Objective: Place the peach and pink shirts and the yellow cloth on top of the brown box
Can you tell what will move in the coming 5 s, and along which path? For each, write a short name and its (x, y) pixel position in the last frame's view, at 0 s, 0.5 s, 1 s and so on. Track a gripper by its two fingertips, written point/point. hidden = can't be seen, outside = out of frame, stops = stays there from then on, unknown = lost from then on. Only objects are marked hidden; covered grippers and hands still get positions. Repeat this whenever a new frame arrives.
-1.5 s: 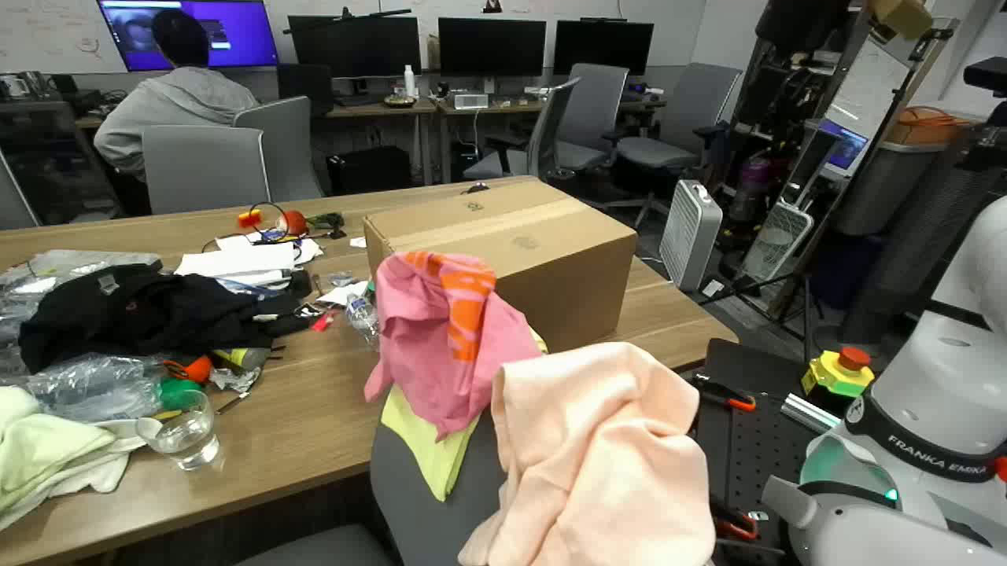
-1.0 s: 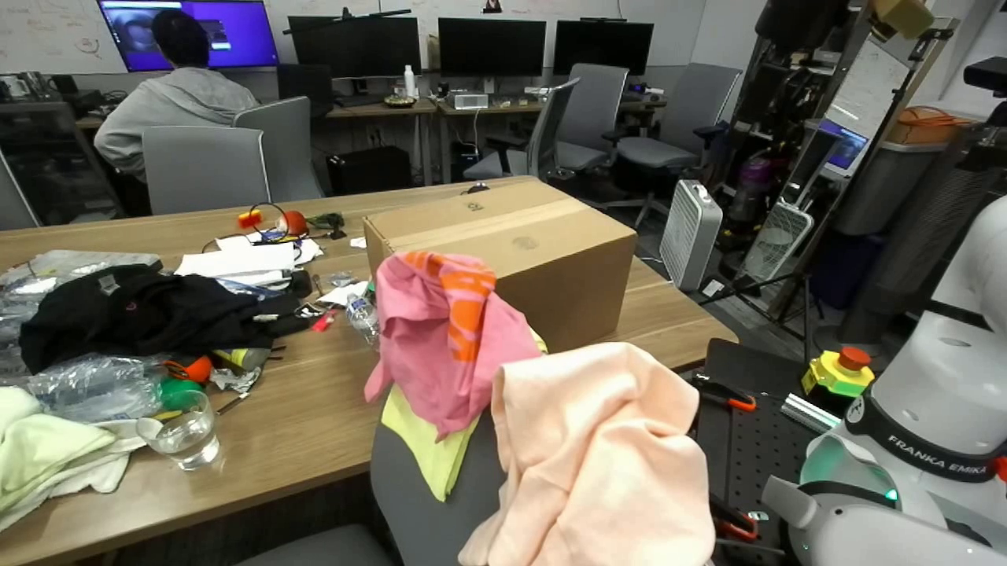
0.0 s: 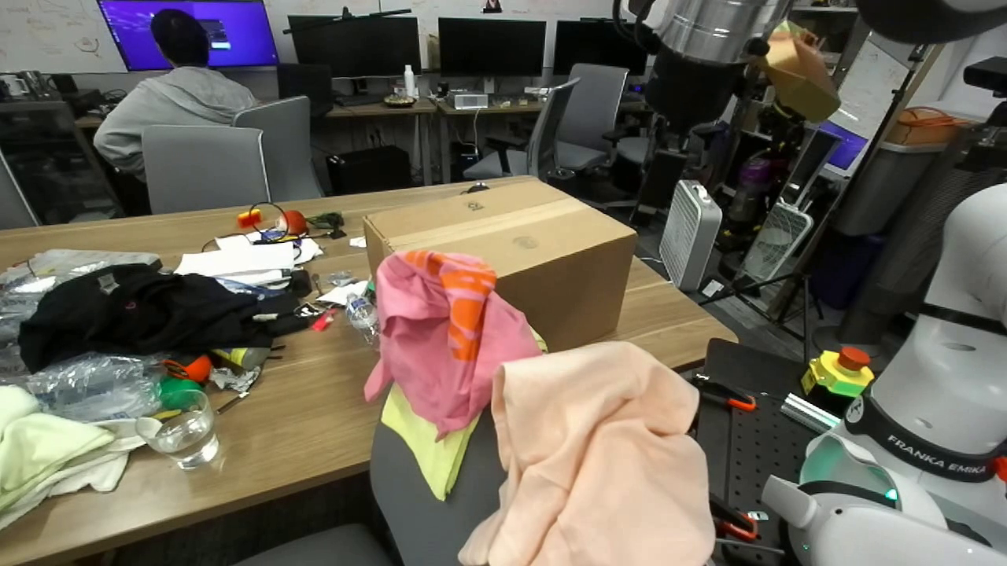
gripper: (646, 179)/(639, 223) (614, 207)/(605, 260) (616, 256)/(610, 319) (640, 299)/(648, 373) (661, 349)/(699, 435) (639, 377)/(684, 464) (621, 389)/(666, 479) (634, 398)/(684, 491) (623, 408)/(671, 506) (615, 402)/(659, 502) (621, 415)/(644, 470)

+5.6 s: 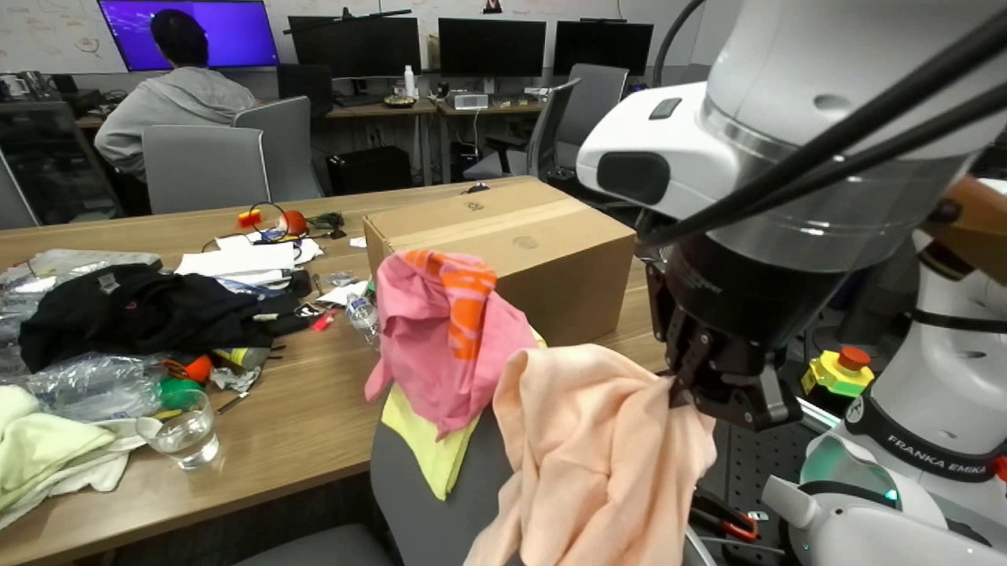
peach shirt: (598, 464) (595, 384) (592, 304) (574, 201) (549, 145) (515, 124) (500, 115) (496, 100) (495, 153) (497, 201) (497, 201)
gripper: (673, 392)/(676, 397) (657, 319)/(660, 324) (626, 176)/(628, 181) (611, 11)/(613, 14) outside outside (504, 1)/(503, 3) outside outside/(499, 2) (501, 43)/(461, 63) (511, 40)/(472, 72)

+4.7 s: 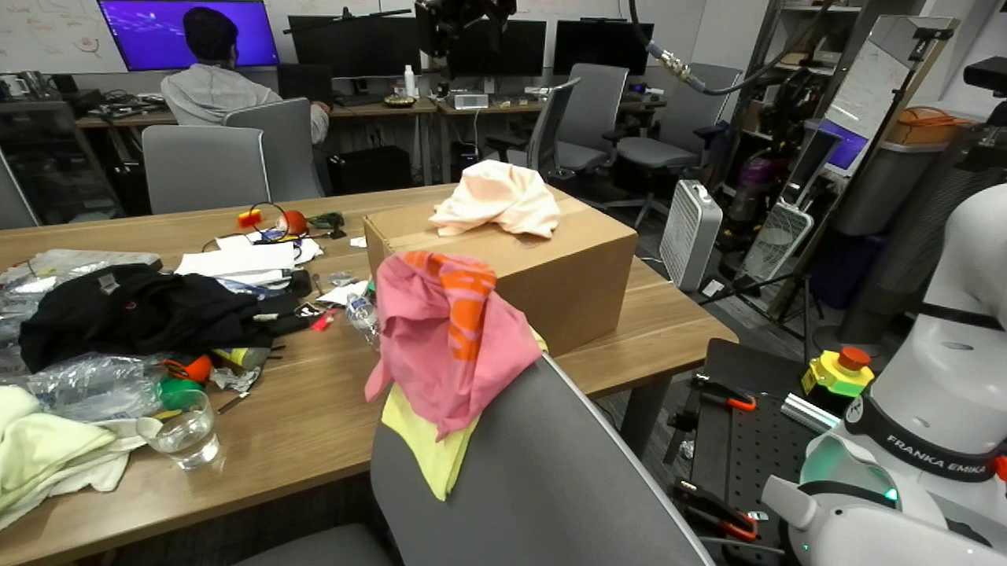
pink shirt with orange print: (447, 336) (447, 336) (447, 336) (447, 336) (447, 336) (447, 336) (447, 336) (447, 336) (446, 336) (440, 326) (418, 272)
gripper: (498, 48)/(454, 74) (519, 42)/(485, 75) (535, 95)/(520, 128) (526, 172)/(520, 213) (507, 224)/(504, 276) (496, 267)/(492, 330) (484, 282)/(476, 348) (470, 270)/(459, 338) (473, 269)/(464, 323) (471, 290)/(468, 304) (437, 216)/(436, 219)

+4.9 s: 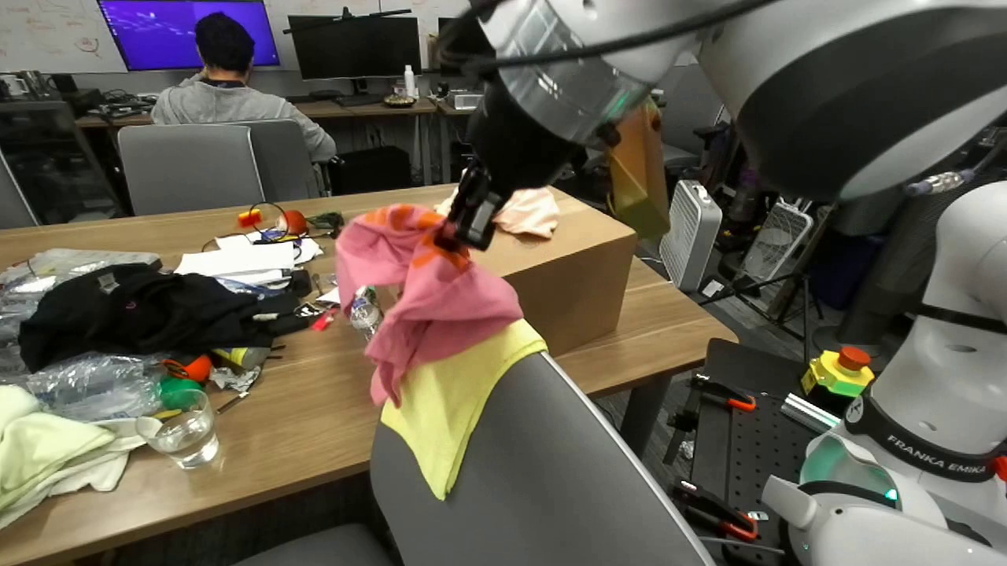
pink shirt with orange print: (423, 292) (385, 143) (404, 87) (439, 66) (474, 71) (493, 200) stops
gripper: (446, 237)/(445, 241) (398, 51)/(395, 54) outside outside outside outside outside/(460, 23) (492, 27)/(455, 71) (496, 62)/(472, 115) (512, 113)/(494, 170) (528, 181)/(518, 246)

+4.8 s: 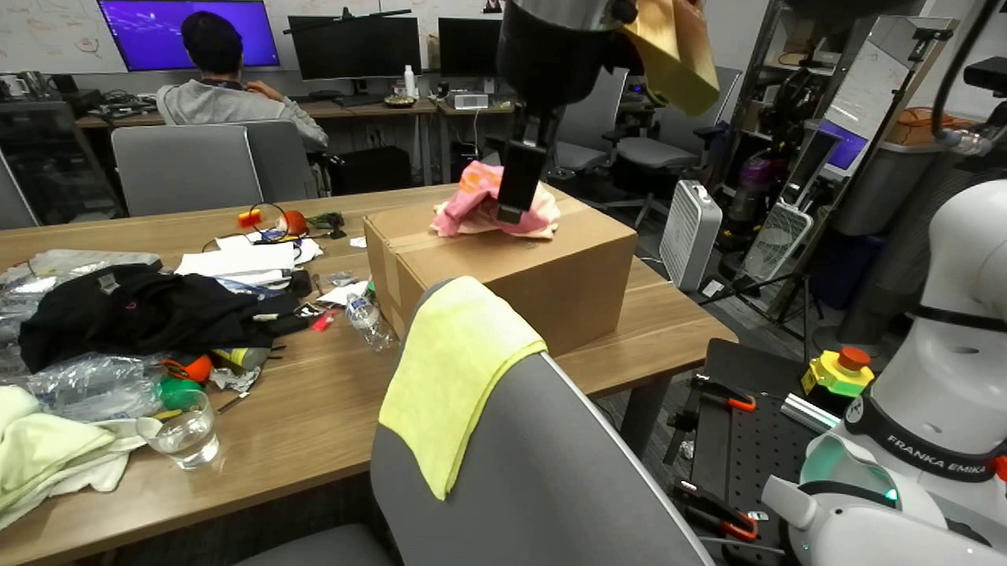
gripper: (523, 154)/(509, 215) (535, 210)/(527, 277) (539, 243)/(531, 312) (536, 287)/(529, 359) (516, 313)/(506, 387) (489, 313)/(476, 387) (480, 301)/(468, 374) (480, 284)/(468, 352) (484, 286)/(471, 353) (486, 289)/(472, 353) (481, 306)/(474, 336)

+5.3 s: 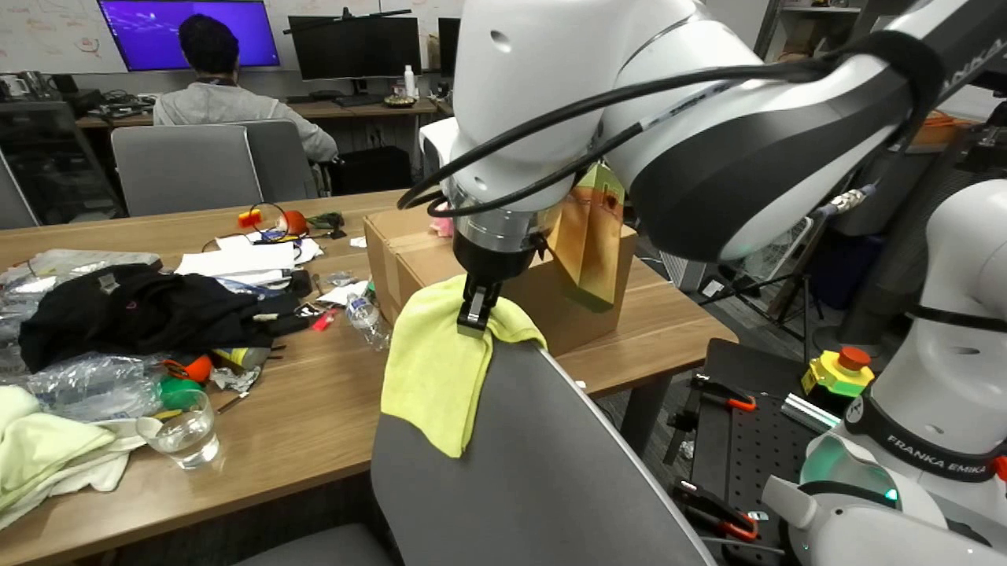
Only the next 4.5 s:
yellow cloth: (452, 357) (456, 336) (420, 236) (406, 151) (428, 103) (463, 76) (492, 74) (504, 112) (509, 174) (510, 190)
gripper: (480, 305)/(478, 311) (475, 282)/(473, 289) (439, 177)/(435, 182) (430, 92)/(426, 96) (451, 53)/(446, 56) (488, 29)/(483, 32) (525, 20)/(520, 22) (542, 10)/(515, 23) (566, 27)/(525, 54) (611, 24)/(583, 48)

